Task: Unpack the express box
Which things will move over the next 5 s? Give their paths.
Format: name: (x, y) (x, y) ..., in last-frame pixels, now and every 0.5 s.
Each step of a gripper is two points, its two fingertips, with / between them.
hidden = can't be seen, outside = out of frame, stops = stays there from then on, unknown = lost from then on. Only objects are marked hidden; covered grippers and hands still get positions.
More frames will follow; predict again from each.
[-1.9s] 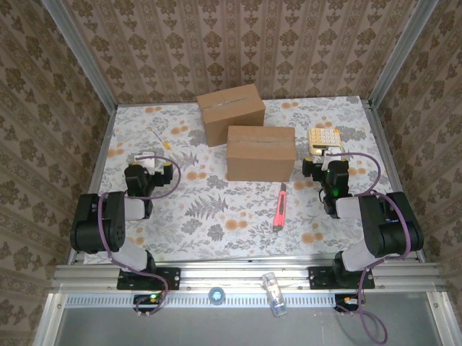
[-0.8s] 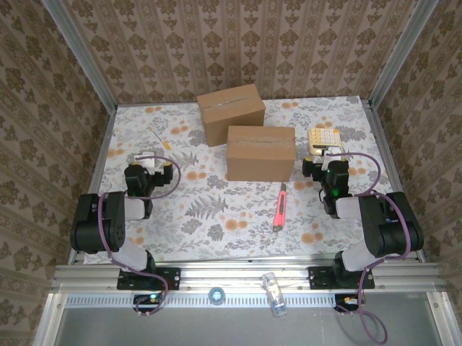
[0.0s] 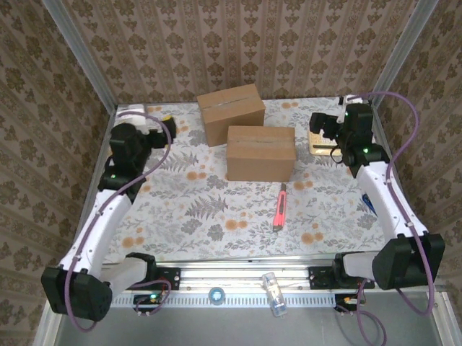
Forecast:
taped cardboard box: (261, 154) (261, 154) (259, 154) (251, 161) (232, 170) (228, 170) (228, 170) (226, 170) (223, 171) stops
robot's left gripper: (139, 121)/(168, 119) (214, 140)/(237, 142) (226, 143)/(247, 143) (219, 161)/(239, 159) (201, 181)/(223, 181) (180, 166)/(207, 171) (198, 151)/(221, 154) (200, 164)/(221, 166) (204, 179)/(224, 181) (209, 187)/(229, 188) (192, 178)/(216, 180)
robot's right gripper: (317, 116)/(345, 121) (283, 137)/(305, 144) (273, 135)/(292, 144) (258, 130)/(276, 138) (233, 134)/(251, 140) (248, 129)/(270, 135) (255, 150)/(276, 161) (240, 148)/(258, 160) (223, 133)/(241, 143) (213, 138)/(231, 145) (226, 133)/(247, 139)

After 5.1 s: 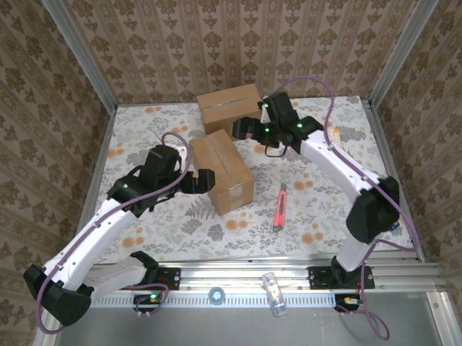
pink utility knife: (280, 208) (280, 208) (280, 208) (280, 208) (280, 208) (280, 201) (277, 178) (267, 172) (258, 170) (255, 168) (251, 154)
robot's left gripper: (186, 176)/(211, 177) (173, 171)/(199, 171) (173, 173)/(199, 174) (174, 173)/(200, 175) (176, 174)/(202, 176) (191, 174)/(214, 178) (220, 160)/(240, 165) (248, 156)/(265, 161) (256, 158)/(261, 159) (257, 157)/(258, 158) (247, 133)/(248, 133)
robot's right gripper: (235, 132)/(258, 138) (274, 187)/(300, 191) (272, 214)/(294, 217) (272, 220)/(287, 222) (276, 220)/(285, 222) (278, 217)/(286, 218) (277, 192)/(285, 192) (263, 188)/(271, 185) (258, 188)/(266, 185) (250, 186)/(268, 178) (245, 175)/(261, 169)

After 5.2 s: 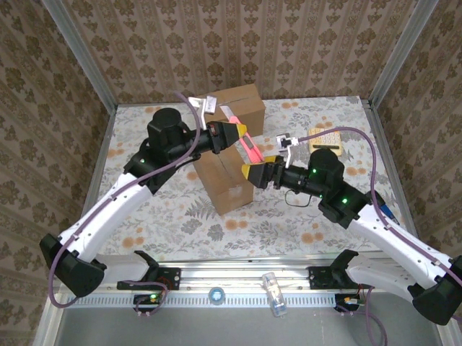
pink utility knife: (250, 146) (250, 144) (249, 143) (247, 143) (246, 143) (244, 143) (246, 142) (252, 139) (232, 144) (229, 146) (225, 146)
robot's left gripper: (243, 128)/(244, 128) (244, 128)/(244, 128) (245, 128)/(245, 128) (242, 129)/(243, 129) (241, 129)/(241, 129) (240, 128)/(241, 128) (235, 130)/(242, 131) (179, 136)/(197, 134) (175, 168)/(193, 157) (186, 160)/(202, 150) (192, 159)/(205, 149)
robot's right gripper: (243, 167)/(254, 162) (243, 156)/(248, 152) (244, 153)/(247, 150) (246, 152)/(247, 150) (247, 149)/(248, 147) (248, 147)/(249, 146) (249, 147)/(249, 147) (253, 142)/(255, 141) (235, 147)/(238, 145) (229, 149)/(233, 148) (225, 149)/(229, 147)

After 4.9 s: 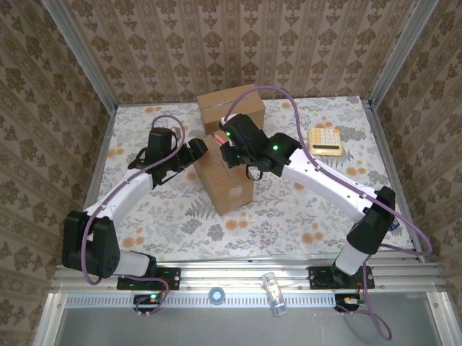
robot's right gripper: (226, 150)/(230, 148) (222, 147)/(226, 146) (217, 151)/(220, 149) (217, 149)/(221, 147) (217, 150)/(220, 148) (218, 151)/(221, 149) (218, 156)/(222, 154) (221, 160)/(225, 158) (220, 163)/(224, 161) (223, 172)/(227, 170) (227, 178)/(230, 177)

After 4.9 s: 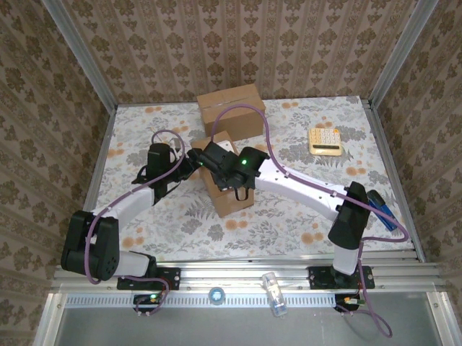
taped cardboard box: (223, 174) (223, 174) (224, 175) (224, 176) (225, 177) (225, 178) (225, 178) (226, 179) (228, 181) stops
robot's left gripper: (197, 165)/(206, 156) (197, 165)/(206, 156) (197, 165)/(206, 156) (200, 166)/(209, 158) (195, 157)/(209, 147) (183, 134)/(194, 129) (189, 134)/(199, 131) (194, 140)/(205, 137) (184, 155)/(195, 152) (183, 163)/(195, 160) (170, 160)/(191, 155)
robot's right gripper: (226, 176)/(229, 175) (231, 187)/(235, 185) (235, 200)/(239, 198) (243, 215)/(247, 213) (250, 210)/(254, 209) (278, 193)/(282, 192) (271, 197)/(275, 197) (267, 193)/(271, 193) (278, 182)/(281, 181) (279, 172)/(283, 171) (284, 173)/(287, 173)

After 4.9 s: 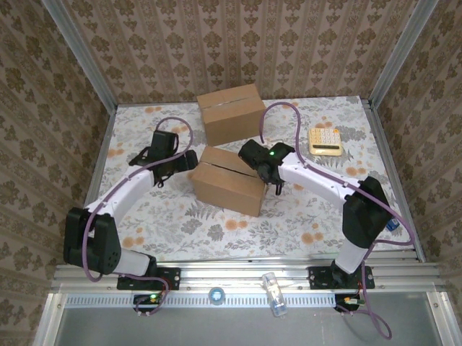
pink utility knife: hidden hidden (279, 156) (266, 149) (260, 149) (258, 150) (256, 152) (256, 156) (258, 156) (266, 154) (279, 166)
robot's left gripper: (172, 164)/(192, 159) (166, 143)/(189, 139) (232, 142)/(244, 154) (256, 137)/(257, 154) (257, 131)/(257, 141) (256, 133)/(256, 135) (258, 137)/(258, 139) (259, 141)/(259, 142) (259, 139)/(259, 143) (250, 129)/(252, 144) (208, 136)/(230, 142)
robot's right gripper: (281, 172)/(285, 171) (298, 169)/(302, 169) (279, 161)/(282, 160) (268, 158)/(269, 156) (261, 157)/(262, 156) (258, 158)/(259, 156) (251, 161)/(256, 156) (252, 165)/(254, 162) (252, 164)/(254, 162) (261, 160)/(262, 158) (276, 164)/(279, 164)

